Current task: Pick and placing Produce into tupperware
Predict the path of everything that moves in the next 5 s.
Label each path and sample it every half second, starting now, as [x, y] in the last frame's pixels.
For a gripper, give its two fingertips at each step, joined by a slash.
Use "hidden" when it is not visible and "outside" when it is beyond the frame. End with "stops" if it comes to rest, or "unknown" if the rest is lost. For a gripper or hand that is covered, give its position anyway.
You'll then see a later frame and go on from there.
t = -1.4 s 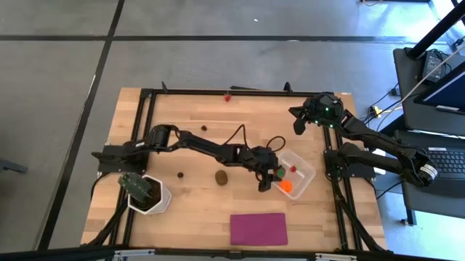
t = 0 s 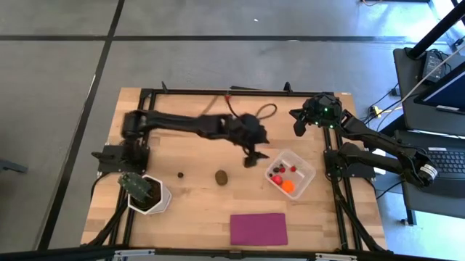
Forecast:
robot's left gripper: [269, 143]/[268, 157] [228, 149]/[218, 160] [231, 164]/[219, 171] [231, 172]/[219, 179] [237, 171]/[227, 181] [237, 171]/[228, 181] [237, 167]/[228, 178] [237, 167]/[228, 178] [239, 158]/[229, 172] [234, 165]/[223, 177] [228, 172]/[215, 182]

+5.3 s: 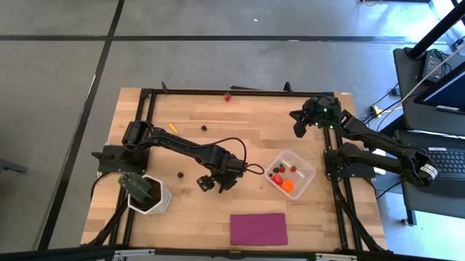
brown kiwi: [222, 178] hidden hidden hidden hidden hidden hidden hidden hidden [270, 154] [272, 159]
robot's left gripper: [228, 173]/[215, 183] [227, 173]/[214, 183] [227, 173]/[214, 183] [228, 173]/[216, 184] [229, 173]/[216, 184] [228, 173]/[217, 184] [227, 172]/[216, 184] [222, 174]/[215, 183] [226, 174]/[221, 184] [253, 160]/[251, 171] [281, 154]/[281, 166]

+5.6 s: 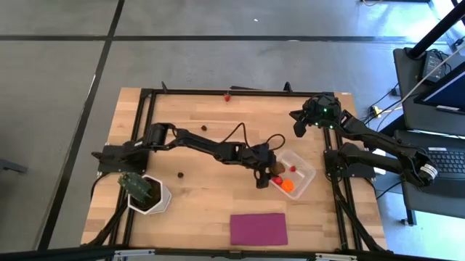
robot's left gripper: [279, 164]/[279, 175] [283, 164]/[283, 176] [283, 167]/[283, 179] [282, 165]/[283, 178] [282, 166]/[283, 178] [281, 167]/[282, 178] [287, 159]/[288, 171] [256, 134]/[257, 147] [204, 143]/[205, 155] [196, 163]/[194, 175] [188, 169]/[185, 180]

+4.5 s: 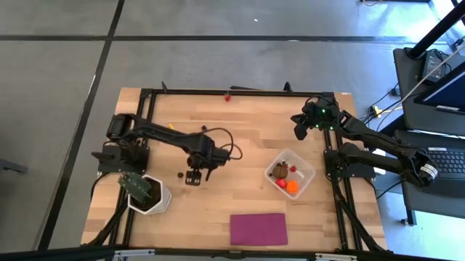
dark blackberry: [180, 175] [180, 175] [180, 175] hidden hidden hidden hidden [254, 159] [261, 163] [273, 169] [285, 175]
robot's left gripper: [196, 163]/[194, 175] [188, 169]/[185, 180] [187, 169]/[184, 180] [182, 169]/[179, 180] [183, 170]/[180, 181] [181, 171]/[180, 179] [181, 173]/[180, 177] [222, 166]/[222, 170] [282, 153]/[281, 158] [291, 169]/[291, 173] [288, 169]/[288, 174]

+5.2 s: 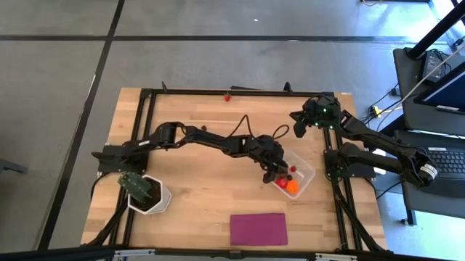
dark blackberry: [204, 128] [204, 128] [204, 128] [204, 128] [204, 128] hidden hidden hidden hidden hidden [265, 132]
robot's left gripper: [289, 166]/[288, 172] [263, 128]/[263, 132] [217, 115]/[217, 122] [216, 113]/[217, 125] [218, 117]/[217, 129] [209, 122]/[208, 131] [208, 125]/[206, 133] [205, 125]/[203, 134] [205, 128]/[204, 133] [215, 135]/[215, 138] [269, 121]/[269, 125]

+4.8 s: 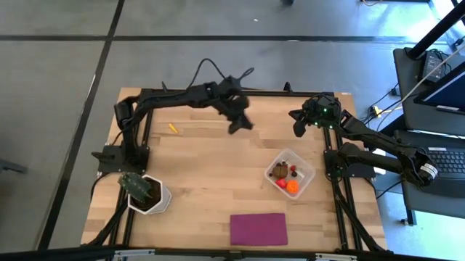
dark blackberry: [251, 127] [286, 138] [285, 159] [286, 164] stops
robot's left gripper: [251, 126]/[251, 129] [287, 132]/[287, 137] [287, 156]/[287, 160] [287, 160]/[287, 164] [282, 154]/[281, 162] [252, 116]/[253, 127] [213, 93]/[220, 100] [192, 98]/[201, 104] [208, 86]/[217, 88] [220, 93]/[229, 95] [226, 94]/[234, 96]

